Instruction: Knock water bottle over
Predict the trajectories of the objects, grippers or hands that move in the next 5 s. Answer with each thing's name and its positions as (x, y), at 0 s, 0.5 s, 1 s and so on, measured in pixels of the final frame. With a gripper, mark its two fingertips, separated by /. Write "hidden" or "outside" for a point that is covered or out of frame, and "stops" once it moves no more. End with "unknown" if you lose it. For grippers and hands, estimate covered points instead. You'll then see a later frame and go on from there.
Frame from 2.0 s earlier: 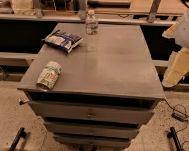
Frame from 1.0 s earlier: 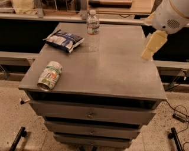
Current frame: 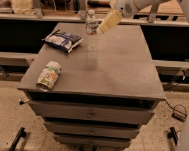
clear plastic water bottle: (92, 32) (92, 32) (92, 32) (92, 32) (92, 32) (91, 30) (91, 22) (95, 11) (97, 13) (99, 16) (100, 20)
robot gripper with yellow fingers: (99, 32)/(110, 4) (97, 32)/(109, 5) (93, 32)/(105, 9) (88, 32)/(100, 14) (84, 33)/(94, 19) (84, 27)/(87, 22) (83, 20)/(86, 15) (83, 8)/(85, 4) (86, 12)/(88, 8) (89, 16)/(91, 12) (90, 22)/(92, 17)

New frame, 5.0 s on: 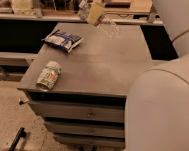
clear plastic water bottle: (100, 20) (111, 34) (113, 49) (107, 50) (101, 57) (97, 61) (95, 60) (95, 60) (94, 59) (94, 57) (94, 57)
robot gripper with yellow fingers: (90, 22)/(92, 17) (101, 38)/(103, 31) (104, 53)/(105, 45) (99, 55)/(99, 47) (92, 63)/(93, 55) (89, 68)/(89, 59) (87, 69)/(87, 60) (86, 72)/(86, 54) (85, 75)/(85, 49) (90, 70)/(90, 43) (96, 61)/(95, 37)

